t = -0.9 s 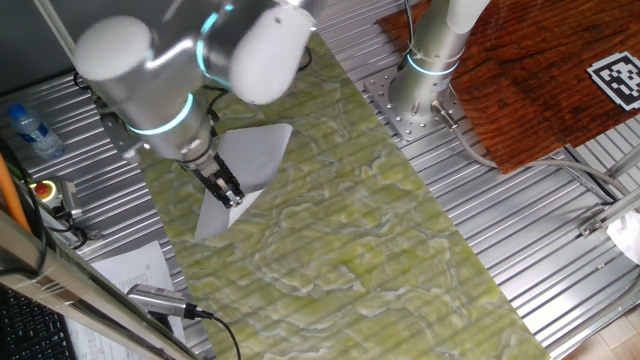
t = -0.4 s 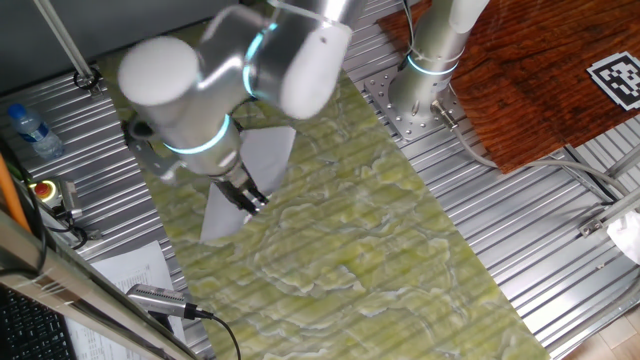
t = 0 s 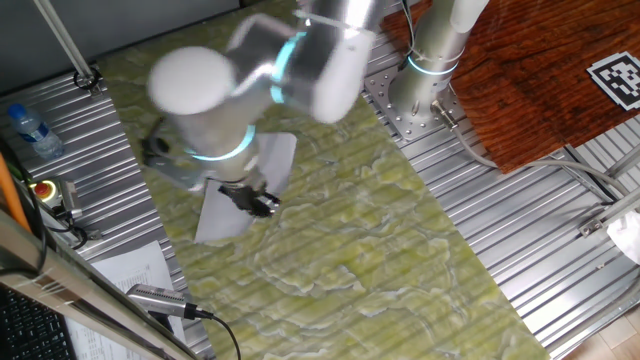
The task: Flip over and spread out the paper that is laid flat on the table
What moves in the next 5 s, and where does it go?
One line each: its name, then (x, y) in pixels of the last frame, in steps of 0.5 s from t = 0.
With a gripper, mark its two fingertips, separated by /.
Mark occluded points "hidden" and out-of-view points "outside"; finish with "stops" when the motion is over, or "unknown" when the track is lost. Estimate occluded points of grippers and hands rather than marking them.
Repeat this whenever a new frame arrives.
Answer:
gripper: (256, 212)/(256, 212) (265, 216)/(265, 216) (267, 213)/(267, 213) (265, 212)/(265, 212) (265, 212)/(262, 210) (270, 215)/(257, 207) (270, 216)/(257, 208) (270, 215)/(257, 207) (270, 216)/(257, 207) (264, 212)/(249, 202) (231, 188)/(228, 185)

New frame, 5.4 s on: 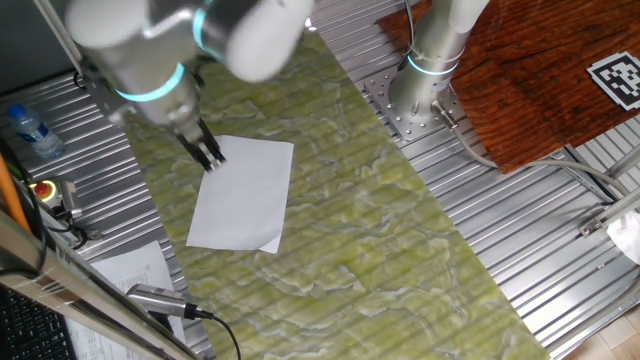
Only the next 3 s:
gripper: (216, 167)/(216, 167) (207, 142)/(207, 142) (214, 148)/(214, 148) (227, 174)/(227, 174) (213, 149)/(213, 149) (212, 149)/(212, 149) (200, 137)/(200, 137)

